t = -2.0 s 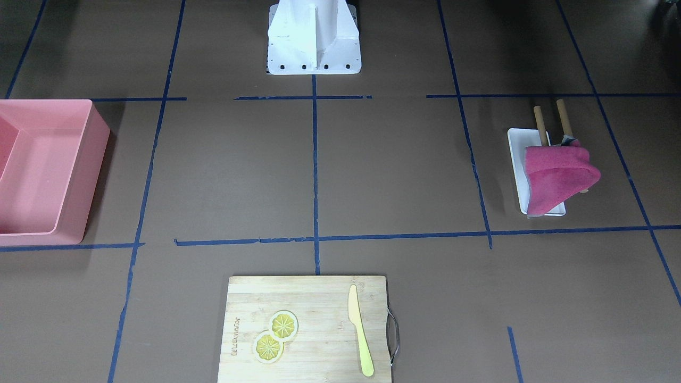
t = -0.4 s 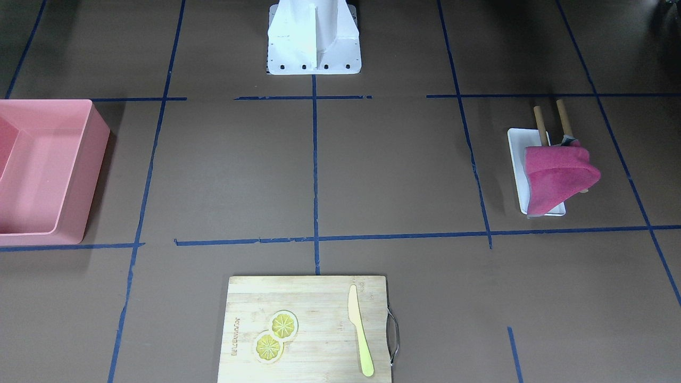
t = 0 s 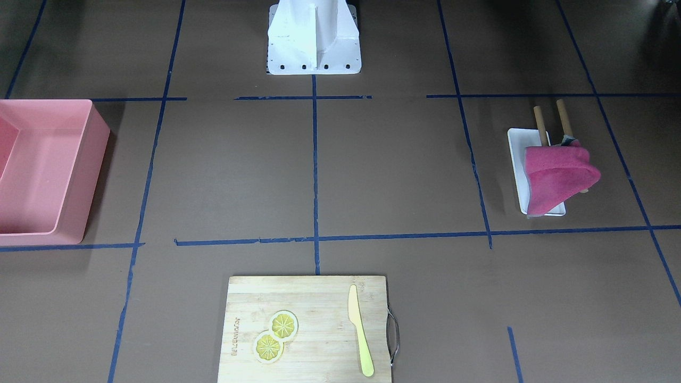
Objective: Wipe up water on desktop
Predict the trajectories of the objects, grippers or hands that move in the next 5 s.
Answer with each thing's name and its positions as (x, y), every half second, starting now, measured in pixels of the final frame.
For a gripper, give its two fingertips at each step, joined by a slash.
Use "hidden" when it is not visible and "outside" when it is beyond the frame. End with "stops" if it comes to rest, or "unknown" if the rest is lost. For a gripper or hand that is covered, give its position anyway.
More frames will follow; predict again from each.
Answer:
pink cloth: (558, 178) (558, 178) (558, 178) (558, 178) (558, 178) (557, 178) (556, 178) (558, 177) (567, 175) (577, 172) (573, 166)
robot's left gripper: outside (648, 129)/(609, 122) (619, 147)/(577, 141) (607, 154)/(566, 148) (604, 157)/(565, 152) (600, 159)/(564, 155) (594, 161)/(568, 158) (585, 160)/(574, 159) (581, 158)/(580, 158) (610, 156)/(608, 156) (629, 137)/(627, 137)

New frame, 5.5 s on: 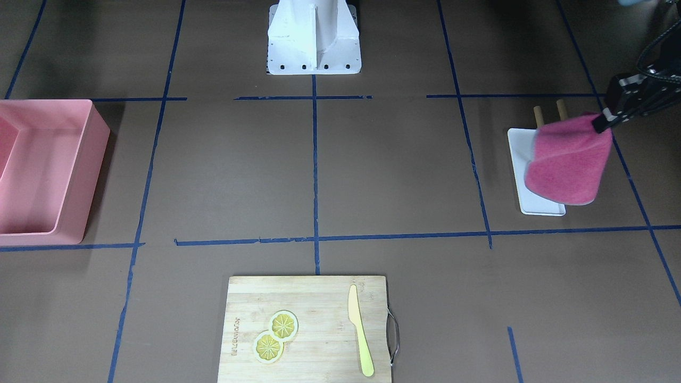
pink cloth: (569, 161) (530, 180) (487, 191) (439, 181) (390, 171) (363, 154) (342, 135) (335, 130) (331, 130) (326, 128) (321, 126)
robot's left gripper: (596, 129)/(595, 129) (546, 144)/(545, 143) (501, 154)/(499, 154) (430, 144)/(429, 144) (397, 142)/(396, 142) (363, 126)/(362, 126) (347, 106)/(346, 106) (341, 103)/(341, 102) (337, 102)/(336, 102) (331, 98)/(330, 98) (327, 95)/(327, 95)
robot's right gripper: outside (29, 190)/outside (67, 184)/(20, 206) (111, 163)/(66, 190) (227, 141)/(184, 170) (301, 110)/(264, 142) (311, 102)/(276, 135) (316, 92)/(288, 125) (321, 88)/(295, 121) stops

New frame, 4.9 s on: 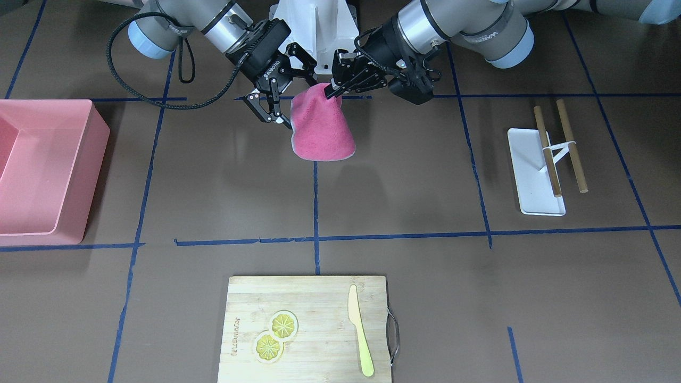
pink cloth: (321, 126) (322, 127) (322, 128) (322, 129) (318, 129) (304, 126) (277, 113) (253, 102) (239, 99) (234, 125) (229, 151)
robot's left gripper: (328, 95)/(327, 95) (327, 95)/(327, 95) (328, 97)/(328, 97) (329, 98)/(327, 97) (340, 99)/(318, 91) (352, 102)/(320, 90) (387, 112)/(355, 101) (471, 135)/(439, 127) (570, 133)/(530, 124) (657, 128)/(614, 122) (667, 121)/(624, 115)
robot's right gripper: (322, 93)/(296, 125) (322, 97)/(302, 122) (316, 109)/(314, 111) (316, 109)/(315, 110) (316, 108)/(315, 109) (304, 99)/(303, 101) (265, 91)/(263, 92) (241, 67)/(239, 68) (222, 52)/(220, 53) (237, 62)/(236, 62) (219, 128)/(218, 127)

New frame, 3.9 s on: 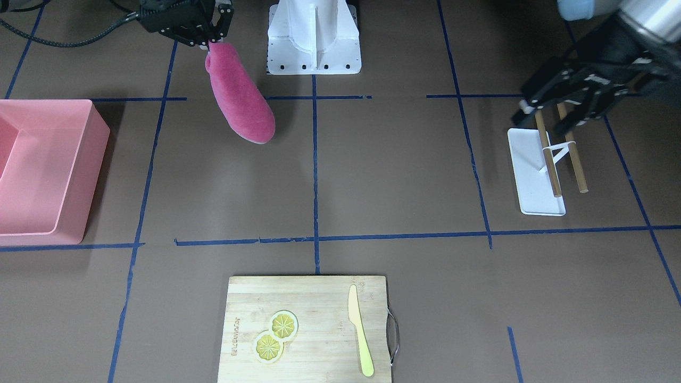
pink cloth: (239, 96) (235, 122) (230, 148) (225, 174) (218, 188) (210, 200) (223, 177) (238, 151) (238, 148) (231, 153) (207, 179)
robot's left gripper: (555, 133)/(516, 125) (652, 129)/(608, 122) (667, 122)/(624, 116) (672, 121)/(629, 115) outside/(647, 121) outside/(654, 126) outside/(657, 127) outside/(658, 127) outside outside outside
robot's right gripper: (222, 53)/(220, 54) (236, 58)/(234, 58) (223, 120)/(222, 119) (191, 178)/(189, 177) (170, 219)/(168, 219) (188, 224)/(186, 223) (230, 180)/(228, 180) (257, 124)/(256, 124) (257, 110)/(256, 110) (227, 152)/(226, 151) (178, 191)/(177, 191)

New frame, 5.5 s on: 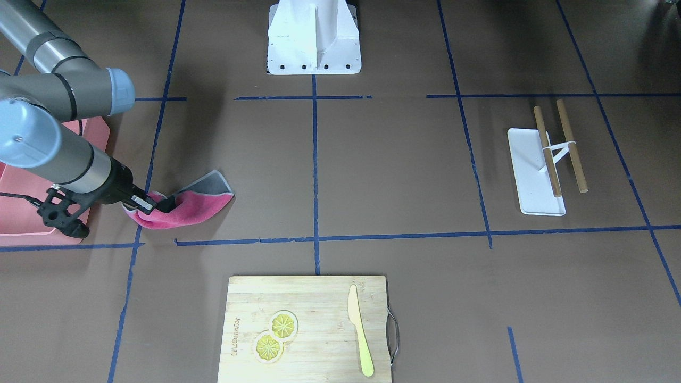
pink cloth: (185, 203) (114, 187) (43, 171) (16, 164) (14, 176) (23, 197) (27, 197) stops
robot's right gripper: (157, 203)/(156, 202) (124, 172)/(122, 171) outside outside outside outside outside outside outside stops

